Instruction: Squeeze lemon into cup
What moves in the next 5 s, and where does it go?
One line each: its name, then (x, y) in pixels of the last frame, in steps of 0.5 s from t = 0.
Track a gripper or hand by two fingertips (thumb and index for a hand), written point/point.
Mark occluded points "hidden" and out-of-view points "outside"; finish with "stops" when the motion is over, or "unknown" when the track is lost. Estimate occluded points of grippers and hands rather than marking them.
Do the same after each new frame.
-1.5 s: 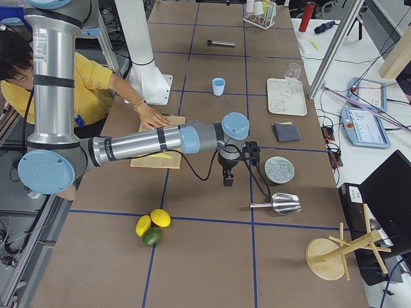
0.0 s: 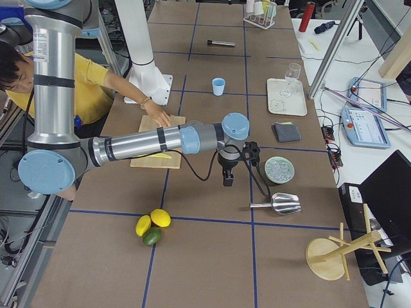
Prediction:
hand on the right: (161, 126)/(168, 128) outside outside outside outside (46, 62)/(40, 50) (47, 62)/(41, 51) (49, 63)/(43, 51) (50, 62)/(44, 51) stops
robot's left gripper: outside/(229, 3) outside/(230, 3) outside/(230, 3) outside/(230, 3) (233, 1)/(229, 6) (234, 3)/(231, 7) (233, 7)/(230, 11) stops
robot's right gripper: (223, 163)/(226, 183) (224, 163)/(226, 183) (224, 162)/(227, 181) (223, 155)/(228, 174) (213, 131)/(215, 147) (191, 112)/(191, 125) (181, 114)/(181, 126) (174, 116)/(174, 128) (170, 119)/(170, 131) (169, 123)/(169, 134) (167, 123)/(167, 134)

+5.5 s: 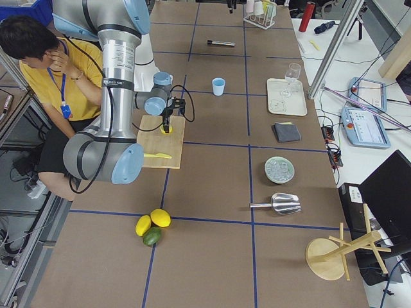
lemon slice: (166, 128) (167, 125) (170, 120) (179, 111) (197, 92) (215, 73) (219, 74) hidden hidden hidden hidden
hand on the right: (51, 62)/(46, 53) (51, 63)/(47, 54) (52, 63)/(49, 54) (56, 62)/(53, 51) (54, 61)/(50, 51) (51, 60)/(47, 50) (43, 78)/(39, 75) (46, 76)/(43, 71) (50, 72)/(47, 64) (55, 67)/(51, 57) (54, 66)/(50, 56)
robot's left gripper: (234, 8)/(230, 12) (234, 8)/(230, 12) (234, 8)/(230, 12) (234, 8)/(230, 12) (234, 8)/(230, 12) (234, 8)/(230, 12) (234, 8)/(230, 12) (234, 8)/(230, 12) (234, 8)/(230, 12) (233, 27)/(230, 32) (228, 38)/(226, 45)
robot's right gripper: (167, 124)/(167, 132) (167, 122)/(167, 128) (170, 119)/(170, 124) (180, 107)/(180, 113) (199, 88)/(199, 94) (215, 72)/(213, 78) (220, 72)/(218, 78) (221, 75)/(219, 82) (222, 72)/(219, 82) (222, 77)/(218, 89) (220, 86)/(218, 100)

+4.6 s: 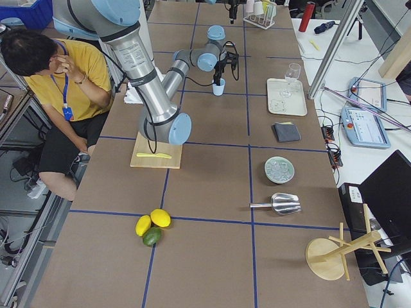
metal muddler with black tip: (221, 44) (221, 44) (221, 44) (222, 44) (222, 44) (225, 45) (232, 49) (228, 56) hidden hidden hidden
hand on the right: (55, 67)/(52, 56) (53, 66)/(50, 56) (51, 65)/(48, 55) (53, 63)/(49, 53) (55, 61)/(50, 52) (55, 60)/(50, 51) (51, 60)/(47, 52) (51, 61)/(47, 52) (55, 63)/(52, 54) (60, 64)/(58, 56) (58, 80)/(57, 76)
robot's left gripper: (232, 30)/(229, 36) (228, 38)/(226, 45) (227, 40)/(225, 46) (226, 43)/(225, 45) (226, 41)/(224, 43) (229, 50)/(227, 51) (238, 47)/(235, 48) (232, 53)/(229, 54) (231, 58)/(229, 60) (231, 64)/(229, 66) (231, 69)/(229, 72)
robot's right gripper: (221, 79)/(218, 92) (220, 86)/(218, 100) (220, 87)/(217, 100) (220, 86)/(217, 100) (220, 86)/(217, 100) (220, 87)/(217, 101) (222, 89)/(219, 103) (226, 94)/(223, 108) stops

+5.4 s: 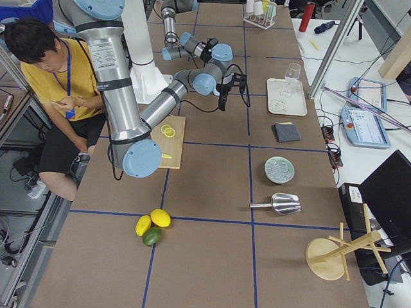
metal muddler with black tip: hidden hidden hidden hidden (236, 49) (235, 47) (234, 45) (232, 41) (229, 38) stops
hand on the right: (53, 102)/(51, 105) (52, 102)/(50, 105) (53, 112)/(52, 115) (64, 137)/(64, 142) (67, 154)/(67, 161) (58, 160)/(59, 169) (49, 166)/(51, 176) (54, 154)/(54, 163) (66, 132)/(63, 138) (68, 122)/(63, 127) (56, 131)/(52, 136)
hand on the left: (87, 146)/(88, 153) (87, 146)/(88, 153) (87, 145)/(88, 152) (88, 143)/(89, 150) (84, 145)/(85, 153) (71, 155)/(72, 164) (57, 164)/(59, 175) (56, 156)/(58, 165) (62, 136)/(64, 141) (62, 127)/(64, 131) (51, 133)/(53, 138)
robot's left gripper: (230, 71)/(228, 73) (229, 72)/(227, 74) (229, 72)/(227, 74) (230, 63)/(228, 65) (245, 46)/(242, 48) (251, 51)/(249, 52) (243, 44)/(242, 46) (235, 40)/(235, 43) (233, 36)/(233, 39) stops

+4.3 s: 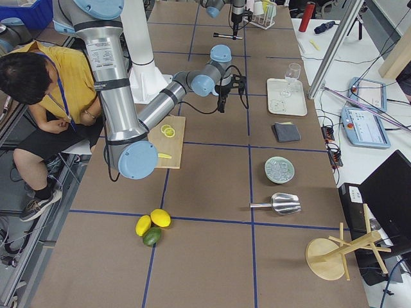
hand on the right: (73, 119)/(68, 123) (61, 128)/(56, 132) (48, 137)/(45, 141) (42, 134)/(38, 137) (51, 92)/(47, 92) (54, 70)/(50, 68) (57, 48)/(53, 44) (60, 61)/(61, 56) (55, 120)/(57, 123) (48, 168)/(46, 184) outside
hand on the left: (66, 124)/(68, 128) (55, 131)/(57, 135) (44, 137)/(47, 143) (35, 135)/(37, 139) (31, 103)/(30, 99) (20, 84)/(21, 80) (9, 65)/(12, 61) (15, 74)/(14, 66) (37, 124)/(33, 124) (49, 169)/(48, 182) (41, 174)/(40, 186)
robot's left gripper: (233, 36)/(232, 38) (232, 35)/(232, 37) (232, 35)/(232, 38) (232, 36)/(232, 38) (231, 38)/(231, 40) (231, 39)/(231, 41) (231, 39)/(230, 41) (232, 35)/(231, 41) (235, 21)/(233, 27) (241, 3)/(238, 9) outside
robot's right gripper: (225, 97)/(222, 111) (224, 94)/(221, 109) (224, 94)/(221, 108) (224, 94)/(221, 108) (224, 95)/(221, 109) (224, 94)/(221, 108) (224, 94)/(221, 108) (223, 97)/(220, 111) (226, 115)/(226, 129) (233, 141)/(235, 158) (229, 167)/(234, 186)

